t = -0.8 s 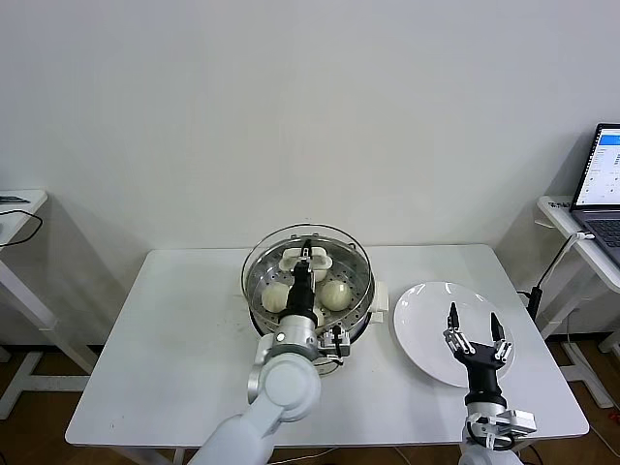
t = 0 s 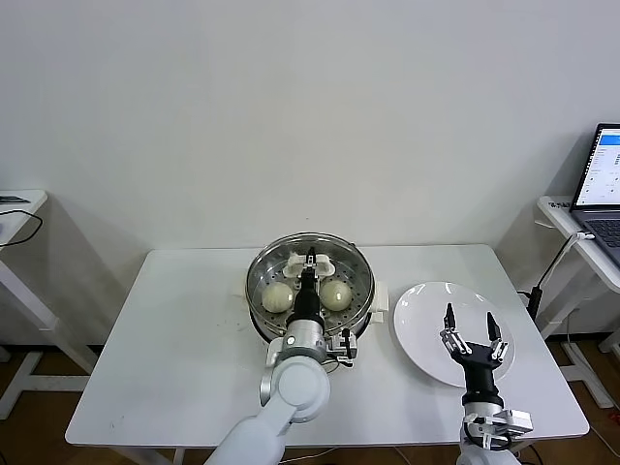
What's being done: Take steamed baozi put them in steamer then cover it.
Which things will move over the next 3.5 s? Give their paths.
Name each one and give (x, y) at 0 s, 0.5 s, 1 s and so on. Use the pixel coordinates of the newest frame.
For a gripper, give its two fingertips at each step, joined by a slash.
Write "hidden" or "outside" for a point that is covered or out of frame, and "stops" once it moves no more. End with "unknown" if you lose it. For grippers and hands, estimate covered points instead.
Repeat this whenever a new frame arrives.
robot's left gripper: (313, 246)/(313, 249) (313, 249)/(313, 252) (312, 251)/(312, 254) (311, 248)/(311, 258) (300, 249)/(304, 275) (232, 249)/(262, 275) (162, 277)/(210, 291) (141, 296)/(190, 304)
robot's right gripper: (490, 314)/(452, 305) (489, 313)/(451, 305) (488, 313)/(450, 305) (487, 314)/(449, 305) (487, 313)/(449, 305) (488, 309)/(449, 303) (485, 294)/(443, 292) (481, 289)/(438, 288)

